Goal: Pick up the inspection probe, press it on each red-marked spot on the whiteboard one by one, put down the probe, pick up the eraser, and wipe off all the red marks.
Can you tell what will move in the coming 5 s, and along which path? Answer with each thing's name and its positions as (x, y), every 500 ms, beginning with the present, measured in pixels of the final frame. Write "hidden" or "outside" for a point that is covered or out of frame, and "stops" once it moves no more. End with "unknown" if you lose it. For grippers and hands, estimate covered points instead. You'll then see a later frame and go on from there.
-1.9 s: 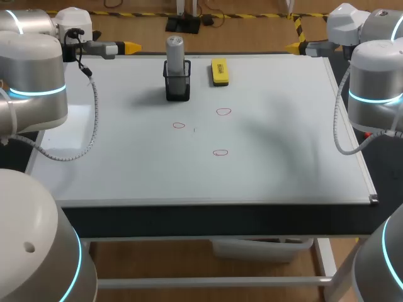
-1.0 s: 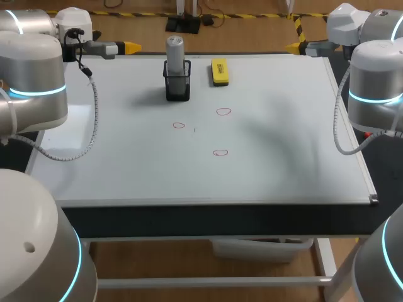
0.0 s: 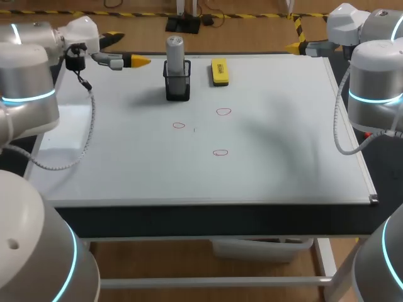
grey cylindrical inspection probe: (177, 66) (177, 66) (177, 66) (177, 66) (177, 66) (177, 66) (177, 64) (177, 62) (176, 57) (176, 49) (170, 39)
robot's left gripper: (135, 46) (140, 46) (154, 44) (170, 44) (180, 46) (186, 47) (186, 48) (185, 49) (184, 43) (185, 35) (181, 25)

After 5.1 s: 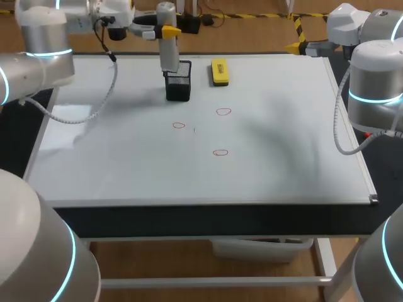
grey cylindrical inspection probe: (168, 37) (146, 40) (130, 52) (125, 58) stops
robot's left gripper: (177, 22) (155, 25) (138, 37) (133, 44) (130, 44) stops
robot's right gripper: (305, 34) (305, 34) (305, 34) (305, 34) (305, 34) (309, 42) (308, 42) (291, 37) (275, 38) (259, 39) (258, 39)

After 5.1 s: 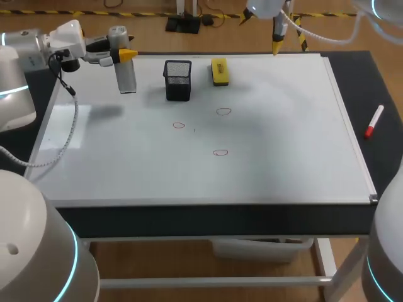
yellow whiteboard eraser: (220, 72) (220, 72) (220, 72) (220, 72) (220, 72) (220, 72) (220, 72) (221, 70) (230, 71) (250, 77) (270, 84)
robot's right gripper: (258, 39) (249, 41) (235, 54) (227, 61) (224, 71) (224, 71) (222, 72) (222, 73) (226, 69) (247, 75) (270, 84)

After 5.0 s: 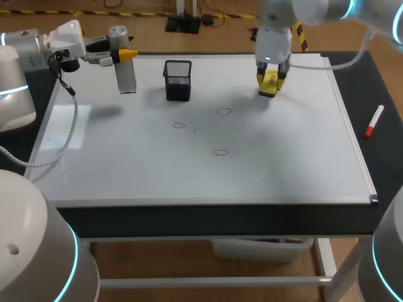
grey cylindrical inspection probe: (123, 60) (123, 60) (123, 60) (131, 64) (144, 71) (158, 78) (167, 87) (172, 91) (173, 94) stops
yellow whiteboard eraser: (270, 84) (282, 93) (294, 102) (298, 105) stops
robot's left gripper: (130, 44) (130, 44) (130, 44) (130, 44) (144, 51) (166, 62) (176, 74) (181, 78) (183, 81) stops
robot's right gripper: (270, 84) (292, 100) (300, 104) stops

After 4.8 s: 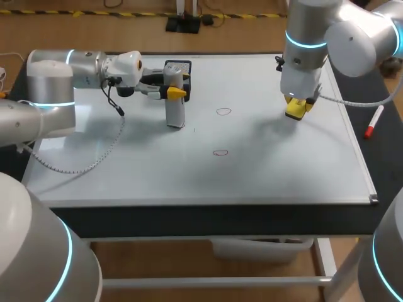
grey cylindrical inspection probe: (174, 96) (173, 97) (165, 90) (155, 81) (140, 72) (111, 63) (104, 62) stops
yellow whiteboard eraser: (298, 106) (298, 106) (298, 106) (298, 106) (298, 106) (298, 106) (298, 106) (282, 104) (253, 105) (216, 109) (190, 113)
robot's left gripper: (183, 83) (182, 84) (181, 84) (176, 69) (148, 58) (117, 48) (109, 46) stops
robot's right gripper: (300, 105) (300, 105) (300, 105) (300, 105) (300, 105) (300, 105) (300, 105) (289, 101) (255, 105) (218, 110) (189, 113)

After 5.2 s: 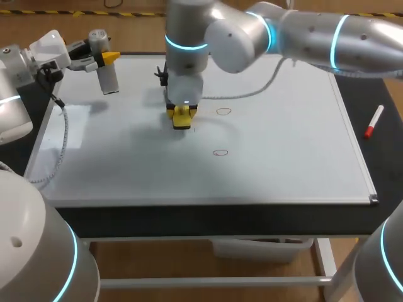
yellow whiteboard eraser: (182, 115) (174, 118) (170, 120) (170, 121) (178, 121) (188, 117) (198, 114) (212, 108) (229, 102) (253, 95) (271, 92)
robot's right gripper: (183, 115) (175, 119) (170, 121) (170, 122) (180, 123) (191, 122) (198, 115) (207, 111) (227, 103) (253, 96) (277, 92)

